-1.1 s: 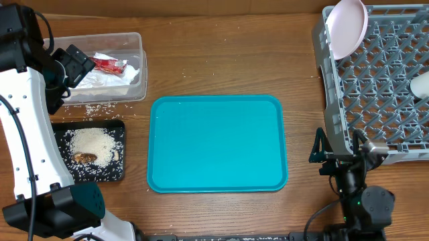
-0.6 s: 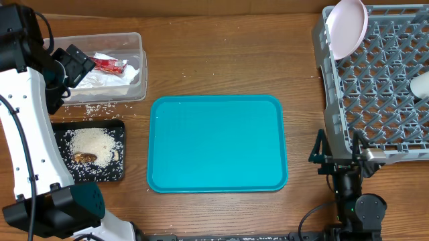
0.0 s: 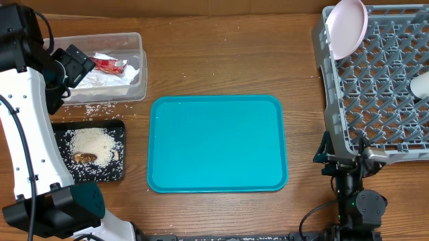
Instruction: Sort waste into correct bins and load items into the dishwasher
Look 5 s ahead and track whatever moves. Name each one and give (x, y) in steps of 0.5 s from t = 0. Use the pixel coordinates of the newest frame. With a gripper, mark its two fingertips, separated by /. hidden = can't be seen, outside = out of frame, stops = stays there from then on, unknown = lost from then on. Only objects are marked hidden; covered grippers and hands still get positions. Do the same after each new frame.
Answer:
robot's left gripper: (64, 101)/(90, 70) (64, 101)/(90, 70) (64, 101)/(90, 70) (64, 101)/(90, 70) (63, 107)/(95, 82) (101, 128)/(132, 111) (129, 149)/(158, 142) (130, 154)/(159, 149) (130, 147)/(161, 145) (123, 142)/(158, 143) (119, 141)/(154, 142)

